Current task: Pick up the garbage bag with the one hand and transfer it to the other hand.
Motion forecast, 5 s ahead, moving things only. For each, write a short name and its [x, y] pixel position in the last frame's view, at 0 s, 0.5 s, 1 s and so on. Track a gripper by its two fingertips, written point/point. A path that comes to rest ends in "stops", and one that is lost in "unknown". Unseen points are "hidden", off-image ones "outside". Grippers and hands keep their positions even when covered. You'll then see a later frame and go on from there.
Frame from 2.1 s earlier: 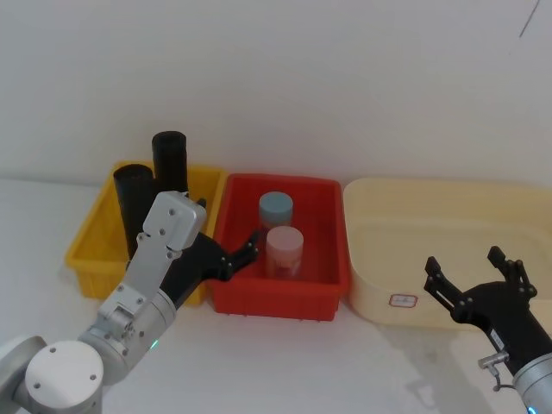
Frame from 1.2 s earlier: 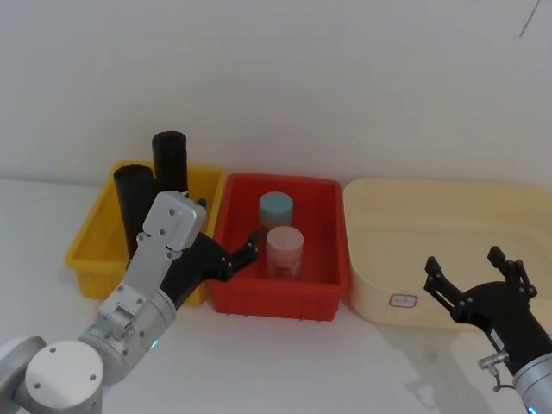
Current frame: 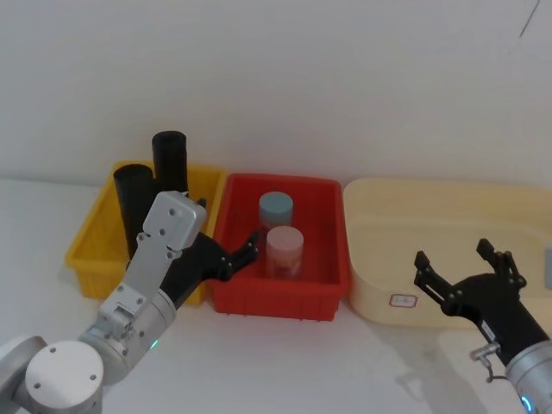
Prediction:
robot's right gripper: [419, 251]/[479, 238] [381, 221]/[438, 204] [332, 208]/[385, 188] [311, 210]/[360, 187] [287, 214]/[333, 188] [276, 225]/[320, 198] [272, 238]/[314, 211] [269, 242]/[309, 216] [271, 239]/[312, 215] [274, 230]/[315, 205] [266, 222]/[307, 196]

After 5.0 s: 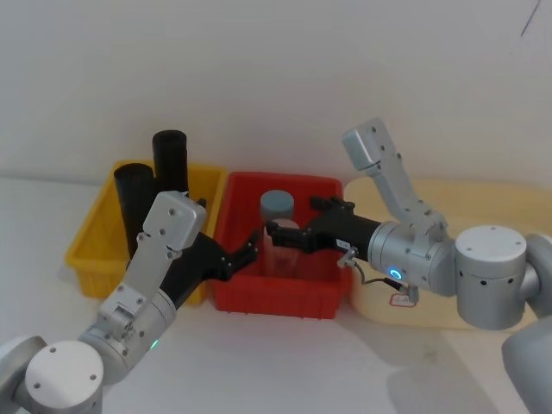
small jar with pink lid: [281, 248] [281, 248] [281, 247] [282, 247] [282, 247] [284, 246] [285, 246] [285, 246] [285, 246] [288, 233] [308, 197]
robot's right gripper: [266, 222]/[307, 196] [256, 232]/[296, 204] [255, 235]/[294, 208] [255, 239]/[293, 213] [257, 241]/[295, 216] [264, 237]/[289, 221] [264, 237]/[290, 221] [264, 237]/[289, 221] [264, 238]/[290, 222] [266, 226]/[291, 210] [277, 186]/[305, 167]

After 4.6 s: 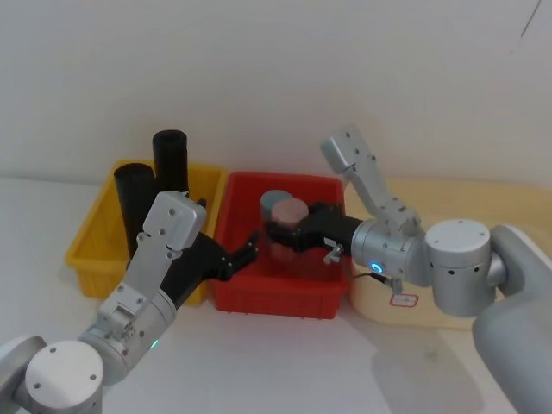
small jar with pink lid: [288, 229] [313, 189] [351, 169] [389, 184] [417, 228] [433, 255] stops
robot's left gripper: [208, 204]/[258, 236] [208, 204]/[258, 236] [208, 204]/[258, 236] [208, 204]/[258, 236] [208, 204]/[258, 236] [208, 203]/[258, 235] [194, 166]/[248, 198] [133, 147]/[194, 175] [74, 162]/[137, 185] [76, 189]/[133, 212] [89, 211]/[141, 233]
robot's right gripper: [266, 219]/[293, 202] [284, 176]/[312, 156] [325, 156]/[357, 136] [377, 159]/[412, 141] [430, 181]/[484, 158] [485, 201]/[546, 181] [509, 212]/outside [516, 215]/outside stops

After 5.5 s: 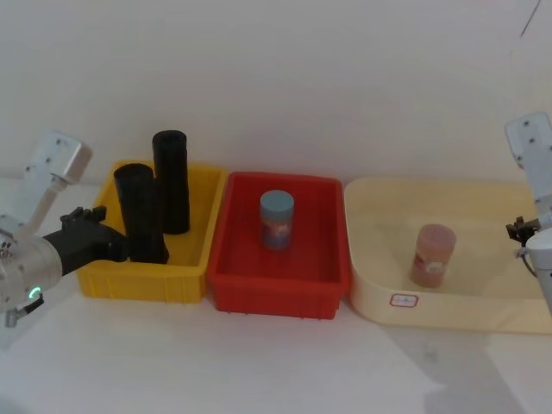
black garbage bag roll: [142, 217] [143, 217] [143, 217] [148, 217] [154, 217] [156, 217] [157, 217] [157, 204] [160, 173] [178, 157] [201, 153]
robot's left gripper: [108, 212]/[156, 234] [116, 215]/[162, 238] [131, 215]/[175, 238] [145, 216]/[183, 236] [156, 220]/[179, 232] [159, 221]/[177, 231] [160, 221]/[177, 231] [160, 212]/[178, 221] [167, 176]/[184, 185] [196, 162]/[210, 172] [216, 159]/[229, 169]
robot's right gripper: [519, 216]/outside [519, 216]/outside [519, 216]/outside [519, 216]/outside [519, 216]/outside [519, 216]/outside [519, 216]/outside [519, 216]/outside [519, 216]/outside [504, 190]/outside [483, 147]/[547, 125]

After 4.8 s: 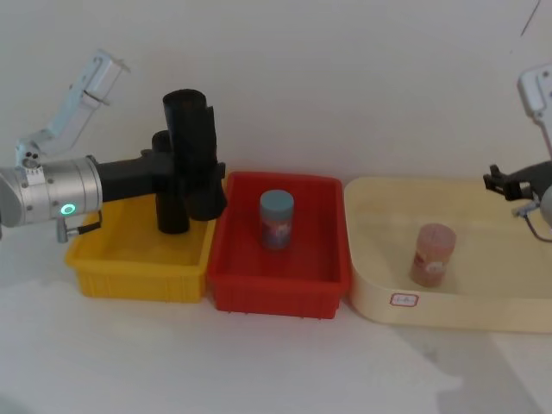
black garbage bag roll: [195, 154] [211, 152] [240, 155] [264, 156] [282, 162] [290, 164] [294, 163] stops
robot's left gripper: [211, 161]/[224, 171] [226, 158]/[239, 168] [256, 161]/[268, 170] [282, 161]/[293, 171] [297, 168]/[308, 177] [303, 171]/[315, 180] stops
robot's right gripper: [492, 165]/outside [470, 129]/[534, 107] [427, 131]/[486, 113] [372, 125]/[425, 112] [323, 116]/[371, 102] [297, 116]/[344, 98] [286, 122]/[333, 102] [286, 130]/[333, 109] [280, 138]/[327, 116] [271, 139]/[317, 117] [259, 137]/[305, 116]

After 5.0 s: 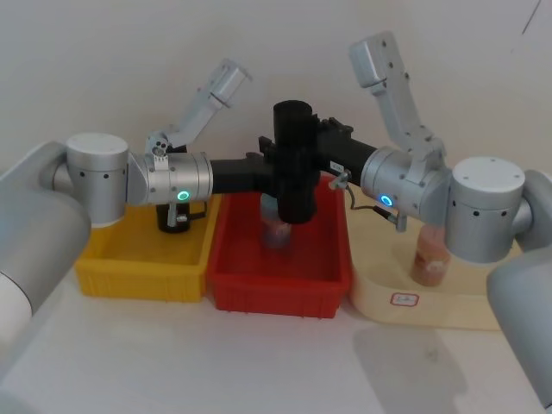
black garbage bag roll: [295, 162] [294, 162] [293, 163] [293, 163] [292, 163] [292, 163] [292, 163] [292, 163] [300, 158] [323, 145] [366, 132]
robot's right gripper: [259, 137]/[305, 116] [250, 136]/[295, 114] [253, 133]/[285, 117] [256, 130]/[281, 119] [256, 130]/[280, 119] [256, 130]/[280, 119] [256, 131]/[280, 119] [255, 131]/[280, 119] [259, 129]/[283, 117] [286, 112]/[312, 98] [331, 99]/[360, 86]

